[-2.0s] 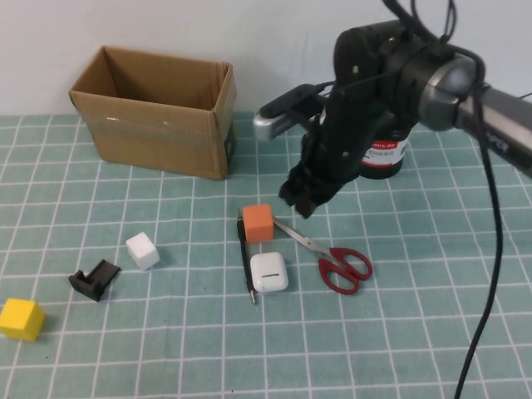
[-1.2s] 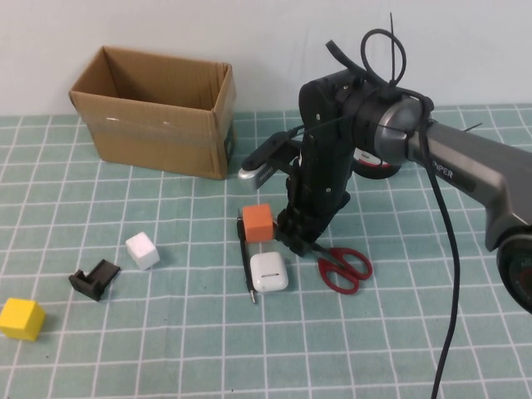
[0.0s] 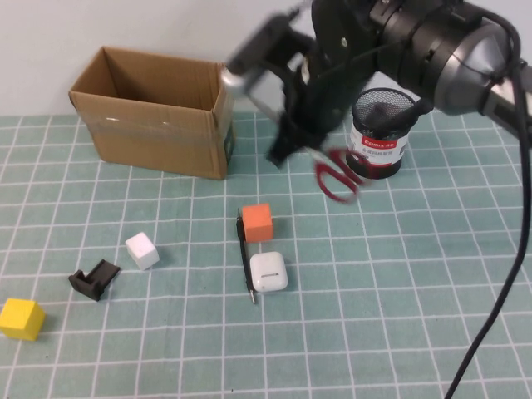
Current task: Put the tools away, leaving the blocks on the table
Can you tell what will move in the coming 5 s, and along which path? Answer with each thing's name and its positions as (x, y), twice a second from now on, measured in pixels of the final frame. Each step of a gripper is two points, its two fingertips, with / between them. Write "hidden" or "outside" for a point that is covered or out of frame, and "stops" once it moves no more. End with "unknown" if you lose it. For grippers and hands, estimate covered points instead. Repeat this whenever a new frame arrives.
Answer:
red-handled scissors: (318, 158) (252, 108) (185, 58) (155, 48) hidden hidden hidden hidden hidden hidden hidden
black pen: (246, 257) (246, 257) (246, 257) (246, 257) (246, 257) (246, 257) (246, 257) (248, 254) (256, 244) stops
orange cube: (258, 223) (258, 223) (258, 223) (258, 223) (258, 223) (258, 223) (258, 223) (263, 221) (282, 215) (282, 215) (292, 214)
robot's right gripper: (269, 68)/(269, 67) outside outside outside outside outside (227, 118)/(233, 116) (217, 209)/(222, 208) (242, 196)/(247, 194) (242, 172)/(248, 171) (265, 197)/(271, 196)

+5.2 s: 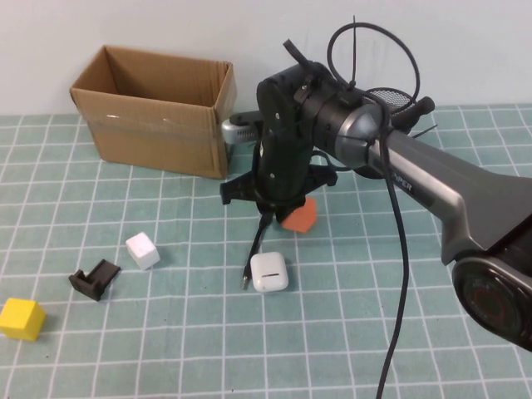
black pen: (256, 244) (256, 244) (256, 244) (251, 240) (273, 202) (348, 106) (383, 71) (380, 89) (385, 107) (388, 113) (388, 113)
orange cube: (299, 214) (308, 214) (310, 213) (307, 214) stops
white earbud case: (269, 272) (269, 272) (269, 272) (280, 274) (287, 275) stops
robot's right gripper: (271, 190)/(277, 189) (255, 182)/(282, 183) (252, 214)/(268, 214) (244, 213)/(244, 213) (248, 158)/(248, 158) (343, 9)/(343, 9) outside (388, 20)/(395, 19) (382, 35)/(407, 30) (457, 51)/(460, 51) (478, 51)/(479, 51)

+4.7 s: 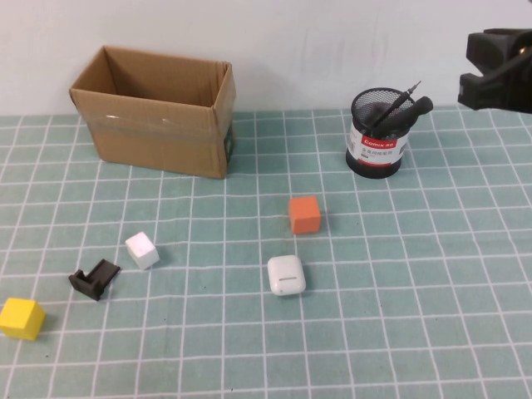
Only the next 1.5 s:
robot's right gripper: (478, 26)/(482, 26) (499, 73)/(500, 72) outside outside

